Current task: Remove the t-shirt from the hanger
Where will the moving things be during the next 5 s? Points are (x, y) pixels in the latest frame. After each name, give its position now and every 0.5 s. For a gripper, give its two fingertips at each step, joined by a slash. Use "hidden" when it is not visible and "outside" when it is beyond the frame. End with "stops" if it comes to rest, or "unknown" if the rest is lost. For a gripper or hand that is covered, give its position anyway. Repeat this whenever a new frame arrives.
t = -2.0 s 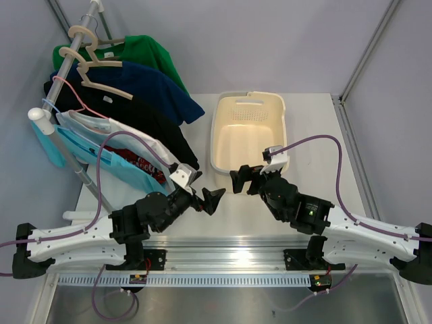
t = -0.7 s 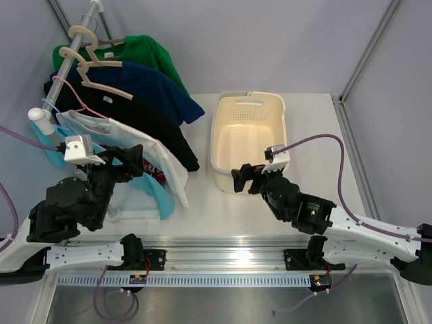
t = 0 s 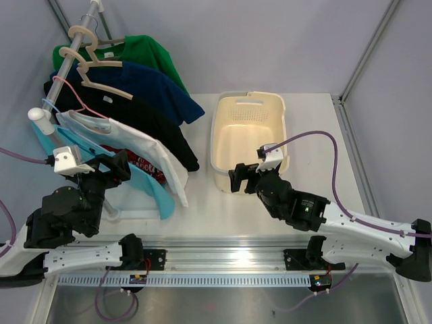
turquoise t-shirt: (108, 167) (108, 167) (105, 166) (110, 165) (118, 164) (121, 163) (118, 162) (113, 159) stops
light blue wire hanger: (77, 135) (77, 135) (76, 135) (80, 134) (86, 131) (89, 130) (86, 130) (83, 130) stops
robot's left gripper: (100, 157)/(124, 151) (109, 162)/(133, 157) (118, 165)/(138, 162) (126, 161)/(127, 161) (124, 153)/(124, 153) (130, 151)/(130, 151) (117, 154)/(120, 154) (97, 160)/(117, 155) (97, 155)/(124, 145) (102, 150)/(123, 139) (100, 141)/(100, 141)

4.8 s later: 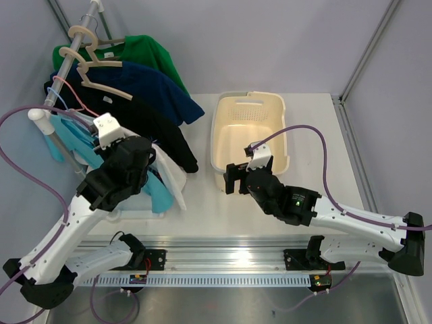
turquoise t-shirt: (109, 159) (111, 163) (110, 166) (109, 170) (113, 178) (115, 182) (116, 182) (117, 182) (117, 182) (122, 185) (165, 183)
light blue wire hanger: (81, 130) (82, 125) (81, 122) (80, 125) (88, 134) (93, 141) (93, 143) (96, 144) (99, 145) (117, 163) (172, 174)
robot's left gripper: (108, 145)/(113, 142) (92, 138)/(93, 137) (91, 144)/(92, 144) (92, 146)/(93, 146) (107, 157)/(108, 157) (108, 168)/(108, 167) (107, 174)/(108, 173) (114, 175)/(114, 175) (117, 175)/(117, 175) (108, 179)/(130, 186) (93, 183)/(109, 203)
robot's right gripper: (225, 174)/(250, 168) (224, 175)/(249, 168) (223, 175)/(248, 169) (221, 177)/(245, 168) (187, 115)/(212, 108) (129, 137)/(145, 123) (99, 135)/(110, 118) (87, 141)/(96, 125) (91, 133)/(91, 133) (106, 150)/(106, 150) (173, 161)/(173, 161)

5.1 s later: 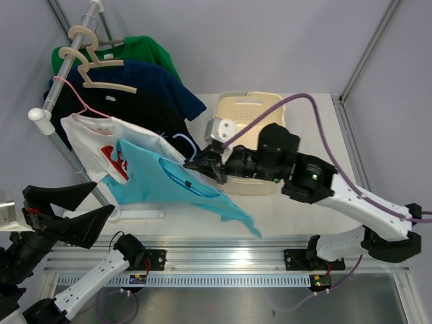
turquoise t-shirt: (170, 182) (228, 207) (253, 221) (257, 222) (251, 212) (238, 197) (233, 205) (234, 221) stops
light blue wire hanger: (178, 176) (238, 192) (265, 204) (273, 208) (278, 199) (282, 181) (256, 168) (219, 172) (213, 196) (206, 194) (199, 193)
robot's left gripper: (97, 182)/(113, 203) (166, 164)/(181, 188) (189, 173)/(195, 202) (187, 195)/(187, 207) (186, 183)/(186, 183) (159, 152)/(159, 152) (166, 153)/(182, 157) (160, 170)/(174, 195) (189, 165)/(198, 191) (197, 189)/(197, 190) (197, 191)/(197, 191)
robot's right gripper: (184, 162)/(184, 162) (258, 178)/(258, 178) (265, 197)/(265, 197) (280, 198)/(280, 198) (284, 194)/(284, 194) (306, 179)/(306, 179) (297, 171)/(297, 171) (236, 163)/(236, 163) (220, 187)/(220, 187) (205, 185)/(205, 185) (204, 186)/(204, 186)

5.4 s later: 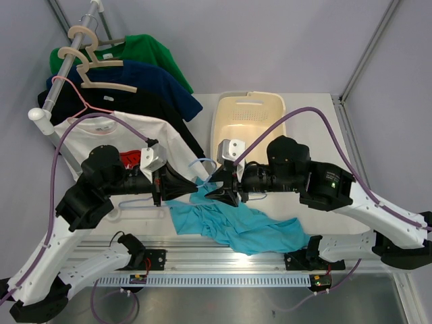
light blue wire hanger: (194, 192) (184, 198) (181, 203) (177, 195) (164, 164) (144, 138) (114, 132) (91, 130) (85, 135) (80, 133) (78, 128)
robot's left gripper: (199, 187)/(199, 188) (189, 191)/(189, 191) (183, 197)/(183, 197) (178, 177)/(182, 204) (124, 143)/(141, 166) (78, 145)/(97, 157) (82, 154)/(91, 177) (77, 157)/(82, 185) (92, 158)/(99, 183) (94, 158)/(102, 182) (94, 158)/(103, 181)
robot's right gripper: (205, 195)/(207, 180) (217, 211)/(218, 193) (233, 211)/(233, 211) (228, 207)/(228, 207) (215, 186)/(215, 186) (194, 150)/(194, 150) (151, 136)/(151, 136) (137, 148)/(137, 148) (132, 148)/(132, 148) (128, 149)/(128, 149) (125, 144)/(125, 144)

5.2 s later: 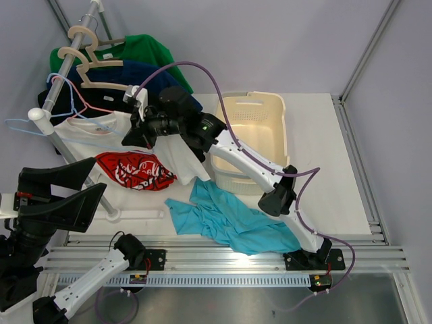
light blue wire hanger: (77, 127) (79, 127) (94, 122) (79, 124) (91, 126) (85, 125) (85, 125) (85, 125) stops
cream laundry basket: (249, 142) (249, 142) (249, 142) (249, 142) (259, 149) (267, 155) (271, 158) (257, 151) (245, 142) (246, 140) (246, 138)
robot's left gripper: (94, 157)/(103, 181) (87, 158)/(95, 183) (101, 152)/(114, 172) (162, 150)/(183, 157) (178, 164)/(197, 172) (176, 162)/(194, 171) (174, 161)/(192, 171) (171, 162)/(188, 171) (168, 161)/(186, 171) (168, 161)/(186, 170) (163, 162)/(180, 171)
robot's right gripper: (123, 143)/(123, 143) (123, 149)/(124, 147) (139, 153)/(152, 133) (204, 150)/(226, 136) (218, 193)/(240, 182) (225, 176)/(249, 164) (221, 182)/(232, 173) (218, 176)/(219, 173) (214, 170)/(218, 160) (216, 150)/(233, 129) (213, 218)/(225, 196)

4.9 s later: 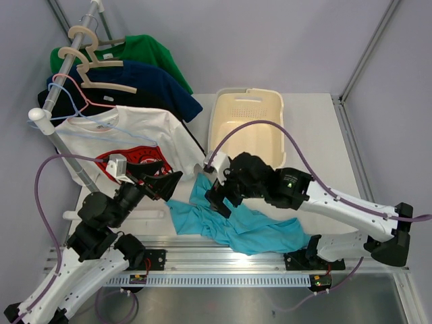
turquoise t-shirt: (234, 221) (234, 221) (237, 217) (240, 174) (246, 98) (256, 93) (242, 130) (248, 147) stops
robot's left gripper: (164, 162)/(182, 171) (162, 163)/(179, 172) (162, 164)/(179, 173) (157, 164)/(173, 174) (167, 168)/(185, 176) (171, 169)/(188, 177) (172, 170)/(189, 178) (171, 169)/(188, 177) (169, 151)/(190, 156) (146, 113)/(174, 112) (112, 109)/(143, 99)
robot's right gripper: (211, 207)/(223, 184) (218, 229)/(233, 211) (221, 223)/(222, 222) (234, 149)/(234, 149) (262, 48)/(262, 48) (266, 32)/(266, 32) (251, 116)/(251, 116) (242, 141)/(257, 143) (239, 115)/(261, 117) (228, 156)/(246, 153) (221, 159)/(238, 154)

